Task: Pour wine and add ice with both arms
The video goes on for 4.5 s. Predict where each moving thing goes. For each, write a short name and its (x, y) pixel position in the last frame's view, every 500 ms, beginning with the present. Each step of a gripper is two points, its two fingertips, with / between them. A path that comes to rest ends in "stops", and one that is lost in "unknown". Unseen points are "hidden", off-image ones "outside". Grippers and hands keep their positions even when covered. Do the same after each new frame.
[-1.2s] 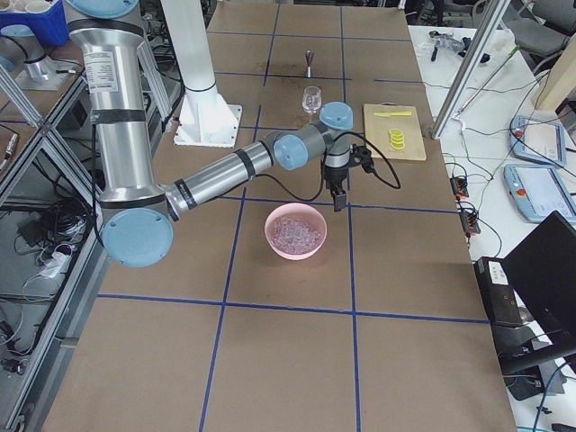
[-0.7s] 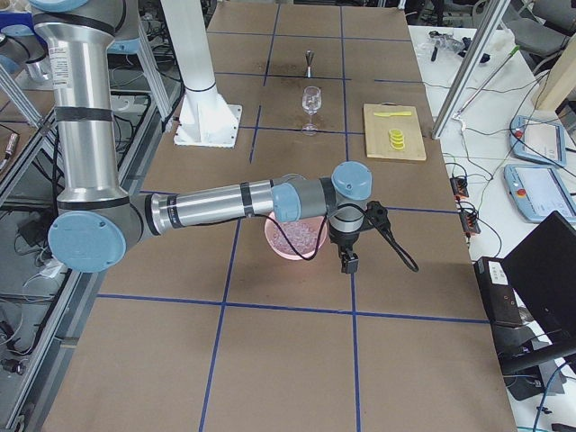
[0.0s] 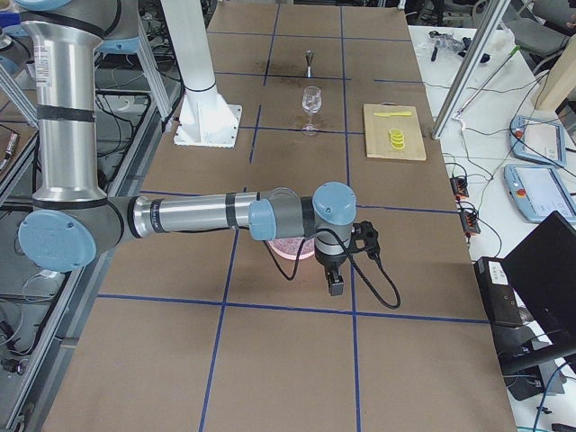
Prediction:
robot's right gripper: (325, 259)/(333, 290) (321, 263)/(325, 295) (316, 268)/(319, 299) stops

